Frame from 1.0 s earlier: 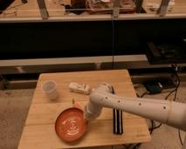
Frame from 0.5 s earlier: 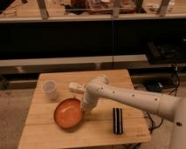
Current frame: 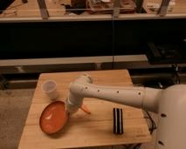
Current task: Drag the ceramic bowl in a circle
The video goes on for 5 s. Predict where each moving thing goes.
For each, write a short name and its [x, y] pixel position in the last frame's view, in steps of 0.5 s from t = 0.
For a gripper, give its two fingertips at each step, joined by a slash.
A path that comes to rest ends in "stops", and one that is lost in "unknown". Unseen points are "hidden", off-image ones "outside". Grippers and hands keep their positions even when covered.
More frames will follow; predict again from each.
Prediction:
orange ceramic bowl: [54, 118] [52, 128] [66, 130] [75, 123] [67, 119] [54, 126] [57, 128] [63, 127] [66, 126] [50, 127] [53, 130]
robot's right gripper: [69, 113]/[67, 113] [67, 120]/[66, 121] [83, 125]/[81, 125] [92, 121]/[90, 120] [84, 116]/[83, 116] [69, 118]/[67, 118] [73, 130]/[72, 130] [85, 129]/[83, 129] [81, 123]/[80, 122] [66, 119]/[65, 119] [66, 124]/[65, 125]

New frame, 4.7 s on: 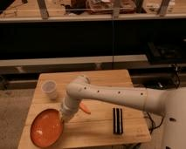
orange ceramic bowl: [47, 128] [57, 131] [66, 131] [67, 121] [57, 118] [52, 126] [62, 128] [69, 125] [66, 117] [61, 123] [64, 134]
robot's right gripper: [63, 121]/[62, 121] [72, 126]/[71, 126] [82, 126]/[81, 126] [82, 118]/[80, 118] [73, 113]/[72, 113] [65, 120]/[64, 120] [78, 125]/[76, 125] [88, 123]/[87, 122] [81, 115]/[80, 115] [72, 122]/[71, 122] [80, 129]/[78, 129]

